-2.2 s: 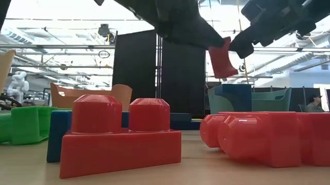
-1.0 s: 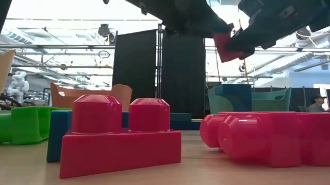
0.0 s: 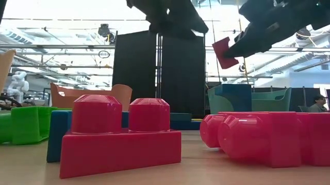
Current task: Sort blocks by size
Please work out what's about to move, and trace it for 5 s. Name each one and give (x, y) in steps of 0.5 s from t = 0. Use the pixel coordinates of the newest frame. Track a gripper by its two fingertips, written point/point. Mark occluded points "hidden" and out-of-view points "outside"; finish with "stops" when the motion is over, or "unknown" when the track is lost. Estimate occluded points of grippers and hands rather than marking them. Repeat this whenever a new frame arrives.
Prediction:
blue arch block: (234, 107) (234, 107) (234, 107) (234, 107) (234, 107) (234, 107) (234, 107) (234, 107) (232, 108) (230, 108) (230, 83)
robot's left gripper: (199, 38)/(207, 29) (199, 29)/(207, 18) (201, 27)/(209, 14) (208, 48)/(217, 38) (210, 46)/(220, 37) (211, 47)/(219, 34) (212, 77)/(220, 71) (230, 89)/(241, 81) (228, 94)/(238, 88) (225, 94)/(231, 92) (225, 73)/(231, 69)
robot's right gripper: (222, 55)/(221, 56) (230, 72)/(230, 72) (238, 80)/(238, 80) (247, 96)/(248, 96) (249, 107)/(249, 107) (245, 105)/(247, 104) (229, 82)/(232, 82) (228, 74)/(230, 74) (225, 72)/(227, 73) (222, 67)/(223, 69) (229, 51)/(226, 55)

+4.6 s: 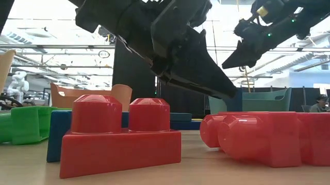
blue arch block: (230, 108) (230, 77) (225, 60) (224, 56) (224, 56) (224, 56) (224, 54) (223, 58) (219, 70) (228, 71) (247, 88)
robot's left gripper: (225, 94)/(231, 92) (225, 60)/(231, 55) (218, 47)/(224, 42) (216, 45)/(223, 39) (216, 47)/(222, 41) (220, 41)/(226, 35) (221, 42)/(228, 35) (196, 35)/(204, 24) (178, 49)/(184, 44) (167, 81)/(171, 79) (162, 87)/(164, 85)
robot's right gripper: (221, 65)/(222, 67) (232, 49)/(228, 53) (238, 41)/(231, 47) (224, 60)/(217, 65) (232, 41)/(216, 54) (223, 50)/(212, 60) (221, 52)/(215, 58) (213, 57)/(209, 62) (213, 71)/(213, 74) (223, 73)/(225, 74) (243, 93)/(247, 92)

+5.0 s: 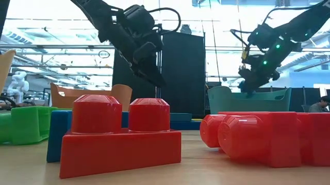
robot's left gripper: (162, 87)/(164, 85) (154, 90)/(156, 88) (149, 87)/(151, 84) (132, 85)/(134, 81) (90, 86)/(87, 79) (89, 98)/(83, 96) (84, 113)/(77, 115) (69, 111)/(56, 110) (85, 109)/(78, 109) (90, 116)/(84, 117) (74, 116)/(67, 119)
robot's right gripper: (243, 93)/(247, 92) (246, 101)/(251, 100) (242, 100)/(249, 98) (224, 79)/(229, 79) (214, 71)/(217, 73) (209, 63)/(211, 66) (208, 60)/(209, 63) (210, 60)/(211, 63) stops

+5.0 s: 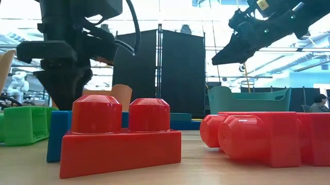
red arch block: hidden hidden hidden hidden (163, 30) (178, 22) (183, 21) (186, 23) (184, 27) (182, 29) (191, 38)
robot's left gripper: (74, 116)/(67, 119) (69, 117)/(63, 119) (82, 102)/(80, 102) (136, 49)/(137, 45) (172, 23)/(173, 17) (182, 16)/(183, 10) (182, 17)/(184, 11) (181, 20)/(183, 14) (179, 26)/(180, 20) (178, 25)/(180, 19) (178, 28)/(181, 18)
robot's right gripper: (211, 60)/(212, 63) (211, 60)/(212, 63) (211, 58)/(211, 62) (203, 41)/(199, 45) (205, 41)/(202, 38) (200, 23)/(201, 17) (187, 24)/(189, 18) (185, 18)/(187, 13) (183, 22)/(184, 15) (184, 21)/(184, 20) (186, 27)/(186, 26)

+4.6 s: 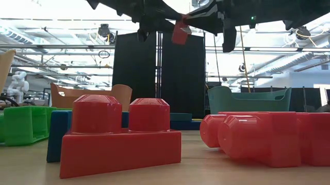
red arch block: (181, 29) (193, 40) (205, 50) (224, 66) (234, 84) hidden hidden hidden hidden hidden hidden
robot's left gripper: (178, 26)/(180, 19) (177, 30)/(180, 19) (163, 31)/(165, 22) (151, 48)/(153, 42) (143, 63)/(146, 58) (138, 72)/(141, 68) (137, 72)/(140, 69) (128, 79)/(130, 75) (114, 93)/(112, 90) (117, 118)/(112, 121) (118, 123)/(116, 125)
robot's right gripper: (184, 21)/(184, 20) (187, 29)/(187, 29) (203, 42)/(203, 41) (228, 61)/(229, 60) (237, 82)/(237, 81) (239, 102)/(240, 102) (233, 97)/(237, 95) (224, 76)/(227, 76) (216, 68)/(216, 71) (209, 75)/(209, 78) (207, 73)/(206, 76)

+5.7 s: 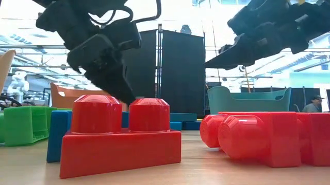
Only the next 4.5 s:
natural wood arch block: (135, 110) (160, 79) (175, 59) (180, 52) (182, 52) (182, 53) (182, 54) (186, 59) (202, 61) (219, 63)
robot's left gripper: (138, 106)/(138, 106) (162, 68)/(163, 66) (175, 54)/(175, 51) (181, 42)/(181, 38) (183, 41)/(183, 37) (183, 43)/(184, 39) (183, 47)/(185, 36) (161, 41)/(163, 28) (146, 46)/(148, 36) (142, 53)/(144, 47)
robot's right gripper: (209, 62)/(204, 65) (203, 65)/(197, 65) (192, 62)/(186, 58) (190, 59)/(185, 55) (188, 54)/(185, 52) (187, 52)/(186, 51) (186, 52)/(186, 52) (188, 58)/(188, 58) (203, 56)/(203, 56) (220, 60)/(220, 60)

